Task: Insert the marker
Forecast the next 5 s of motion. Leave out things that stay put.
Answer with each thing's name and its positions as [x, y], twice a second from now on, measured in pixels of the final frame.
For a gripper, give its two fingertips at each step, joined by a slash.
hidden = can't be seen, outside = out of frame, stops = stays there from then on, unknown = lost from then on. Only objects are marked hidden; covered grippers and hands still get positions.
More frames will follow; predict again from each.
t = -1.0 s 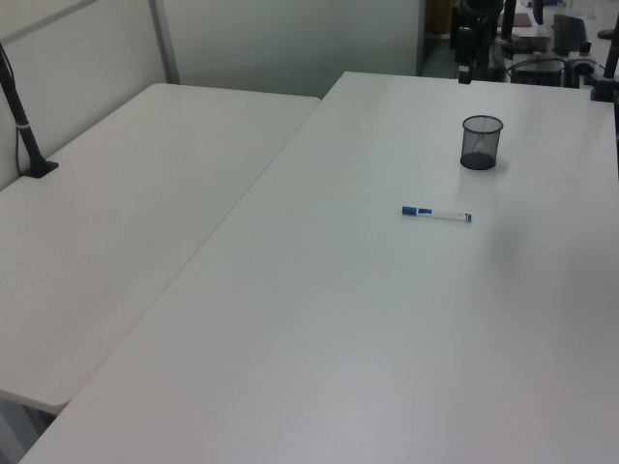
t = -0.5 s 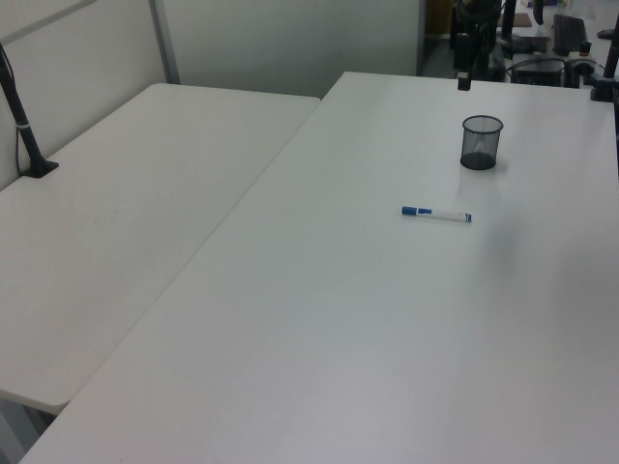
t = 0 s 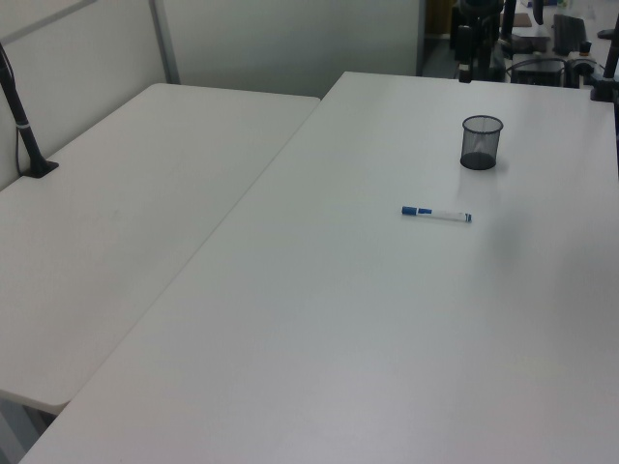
blue and white marker: [436, 214] [436, 214] [436, 214] [436, 214] [436, 214] [436, 214] [436, 214] [436, 214] [436, 215] [432, 210] [430, 131]
gripper: [483, 68]/[465, 82] [487, 45]/[467, 57] [483, 50]/[463, 63] [482, 55]/[462, 67] [462, 78]/[442, 91] [437, 140]/[422, 157] [420, 182]/[411, 198] [416, 200]/[410, 213] [411, 213]/[408, 220] [409, 212]/[407, 217] [401, 118]/[398, 121]

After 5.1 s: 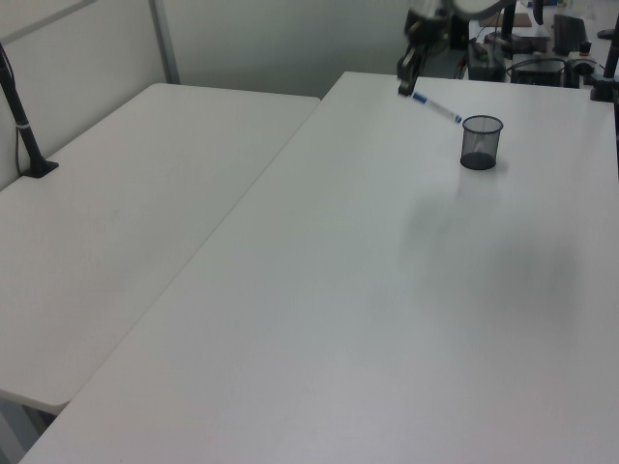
blue and white marker: [430, 104] [451, 79] [468, 76] [473, 84] [472, 90] [474, 99] [476, 109] [476, 119] [477, 126] [479, 133] [480, 133]
gripper: [408, 91]/[404, 94] [434, 58]/[430, 60] [456, 53]/[451, 55] [464, 62]/[459, 64] [462, 64]/[457, 66] [463, 78]/[458, 80] [463, 87]/[459, 90] [463, 100]/[459, 103] [464, 93]/[452, 97] [472, 91]/[445, 100] [462, 80]/[432, 91]

